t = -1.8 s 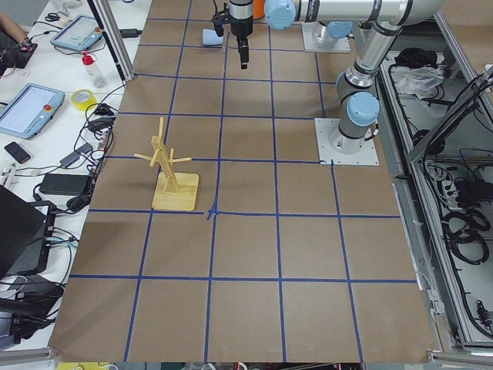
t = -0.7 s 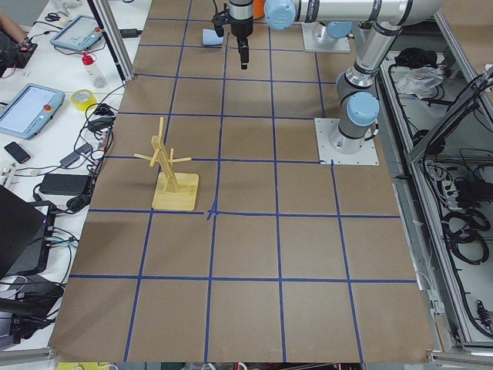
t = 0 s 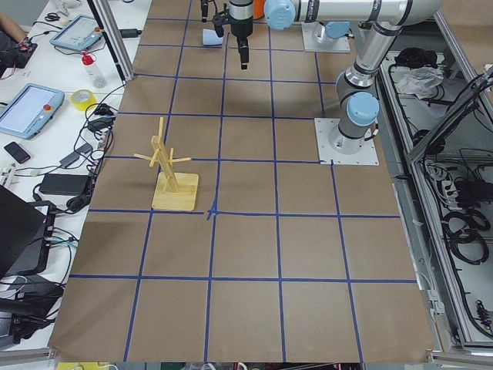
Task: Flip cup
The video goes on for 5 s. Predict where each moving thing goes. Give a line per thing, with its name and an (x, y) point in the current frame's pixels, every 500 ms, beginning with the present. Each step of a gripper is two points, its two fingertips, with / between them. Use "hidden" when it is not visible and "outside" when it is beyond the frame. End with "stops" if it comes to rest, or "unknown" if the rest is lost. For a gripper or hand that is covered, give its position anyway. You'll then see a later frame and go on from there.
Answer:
light blue cup: (213, 38) (213, 38) (213, 38) (213, 38) (211, 34) (211, 37) (211, 49) (212, 62) (214, 70) (218, 77) (220, 80)
left gripper: (204, 22)/(205, 17) (205, 30)/(206, 24) (206, 37)/(206, 30) (206, 44)/(207, 37) (205, 41)/(206, 35) (204, 43)/(207, 38) (205, 53)/(212, 52) (205, 63)/(218, 65) (208, 70)/(222, 73) (211, 77)/(226, 78) (212, 80)/(228, 81)

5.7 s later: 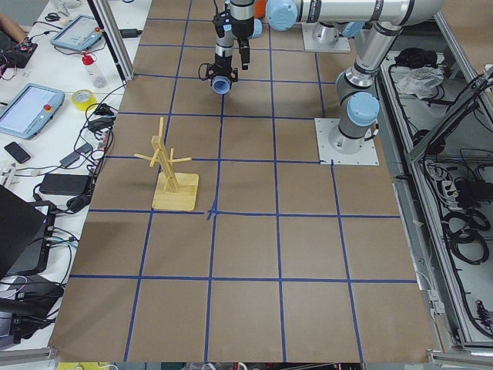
light blue cup: (221, 83) (221, 83) (221, 82) (221, 82) (221, 82) (220, 83) (219, 82) (216, 80) (209, 82) (195, 94) (188, 105)
right gripper: (245, 69)/(245, 64) (240, 74)/(240, 69) (235, 80)/(234, 74) (230, 83)/(229, 78) (226, 84)/(225, 79) (222, 85)/(222, 80) (218, 85)/(218, 80) (214, 81)/(214, 77) (207, 82)/(207, 77) (194, 88)/(194, 84) (187, 96)/(187, 92)

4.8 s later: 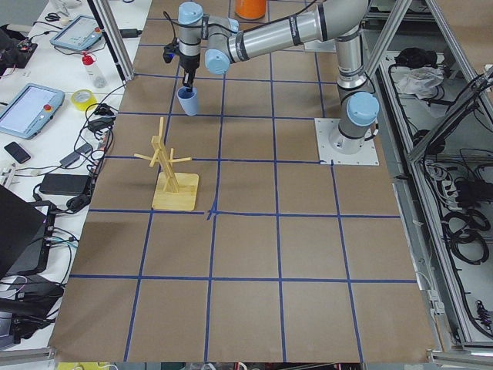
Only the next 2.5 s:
light blue cup: (188, 101) (187, 109) (186, 118) (186, 124) stops
right gripper: (187, 92)/(187, 88) (186, 100)/(186, 97) (184, 109)/(185, 105) (188, 111)/(189, 107) (206, 92)/(206, 88) (224, 74)/(224, 70)

